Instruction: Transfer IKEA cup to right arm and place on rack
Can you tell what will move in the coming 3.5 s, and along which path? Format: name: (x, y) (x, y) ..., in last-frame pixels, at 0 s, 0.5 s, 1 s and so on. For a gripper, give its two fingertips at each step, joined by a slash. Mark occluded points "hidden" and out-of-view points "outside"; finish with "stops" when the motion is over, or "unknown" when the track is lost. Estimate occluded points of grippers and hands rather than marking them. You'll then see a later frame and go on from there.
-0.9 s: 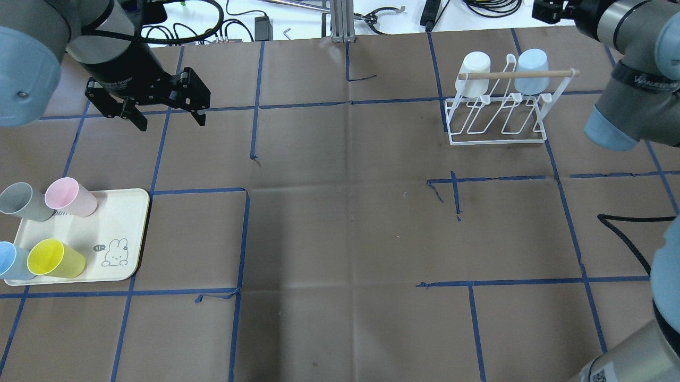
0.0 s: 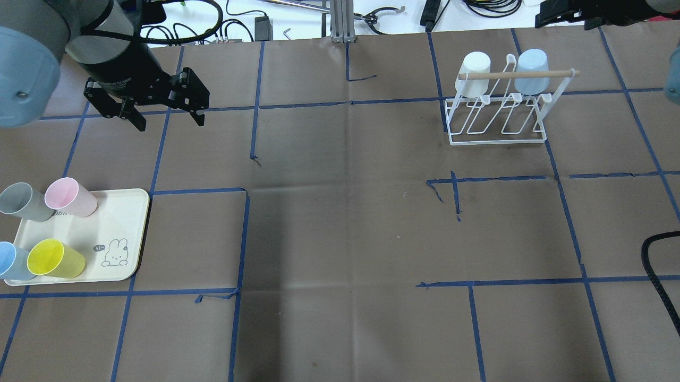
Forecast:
robot's right gripper: (537, 22)/(583, 24) (512, 72)/(564, 73) (489, 96)/(547, 98) (472, 110)/(531, 111) (463, 116)/(520, 116) stops

